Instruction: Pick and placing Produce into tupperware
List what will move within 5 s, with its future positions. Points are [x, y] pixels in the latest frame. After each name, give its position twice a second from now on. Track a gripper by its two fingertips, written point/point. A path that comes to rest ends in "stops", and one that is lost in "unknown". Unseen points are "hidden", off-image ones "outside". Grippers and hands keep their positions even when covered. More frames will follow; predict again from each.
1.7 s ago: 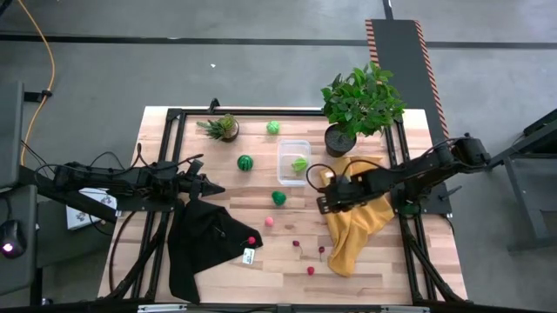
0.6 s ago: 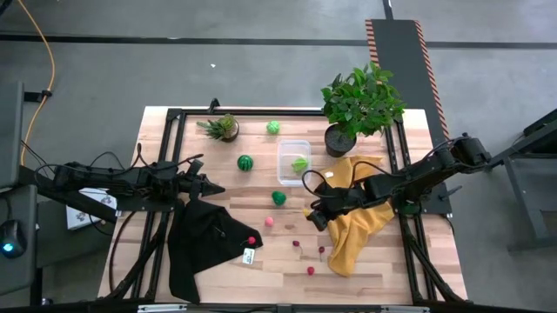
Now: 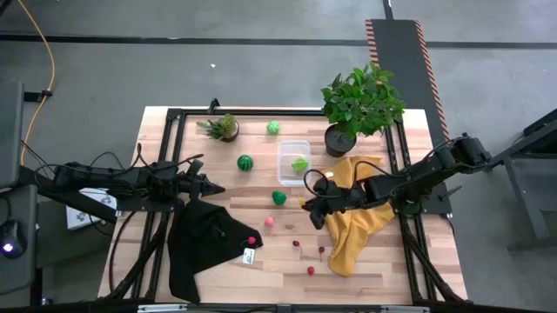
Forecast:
robot's right gripper: [302, 207]/[303, 205] [298, 199]/[299, 198] [290, 192]/[291, 191] [287, 185]/[288, 183] [287, 174]/[289, 172] [291, 171]/[292, 169] [291, 166]/[293, 164] stops

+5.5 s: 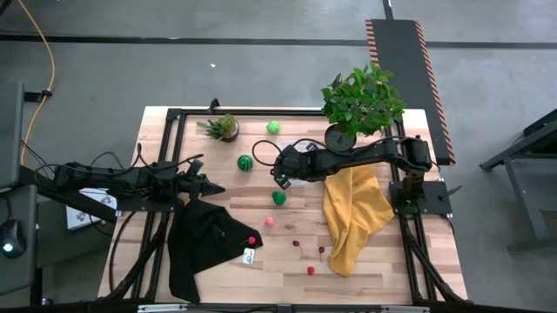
robot's right gripper: [289, 164]/[291, 162] [289, 164]/[291, 162] [288, 166]/[291, 163] [289, 170]/[292, 167] [288, 181]/[291, 178] [279, 215]/[281, 212] [289, 251]/[291, 248] [305, 261]/[307, 257] [310, 262]/[312, 259] [318, 252]/[321, 249] [316, 253]/[323, 246]

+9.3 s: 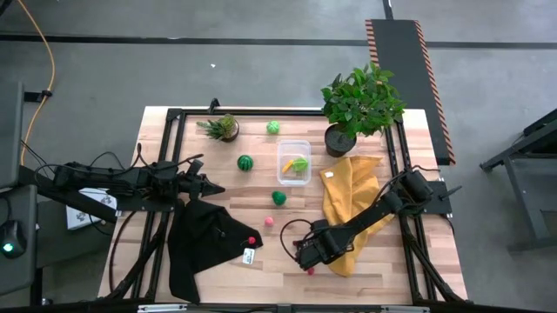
robot's right gripper: [317, 251]/[325, 249] [319, 251]/[324, 250] [319, 251]/[324, 250] [318, 251]/[323, 250] [318, 251]/[323, 250] [315, 251]/[320, 250] [315, 249]/[320, 248] [316, 244]/[320, 242] [316, 238]/[321, 236] [319, 234]/[323, 231] [322, 225]/[325, 222]

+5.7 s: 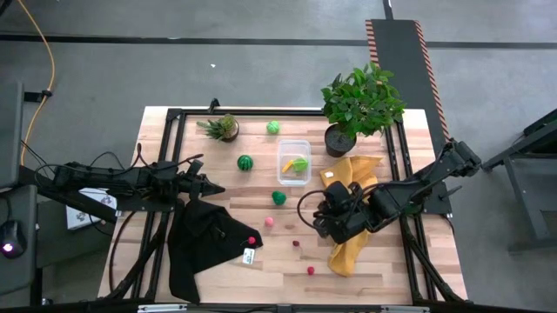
robot's right gripper: [318, 207]/[322, 203] [314, 196]/[318, 193] [304, 188]/[308, 186] [295, 182]/[300, 180] [292, 176]/[297, 174] [290, 172]/[294, 170] [288, 168]/[292, 166] stops

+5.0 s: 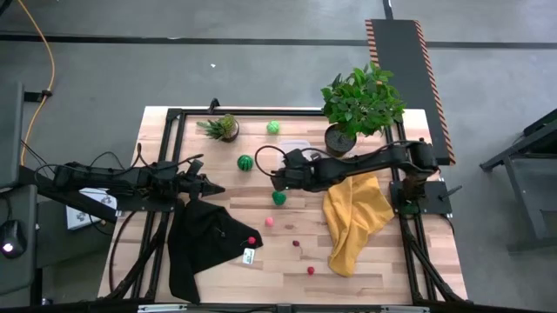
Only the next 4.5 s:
robot's right gripper: [285, 167]/[291, 164] [283, 179]/[289, 176] [280, 204]/[285, 200] [285, 231]/[287, 229] [297, 259]/[300, 254] [305, 268]/[308, 263] [305, 263]/[308, 257] [309, 269]/[313, 264] stops

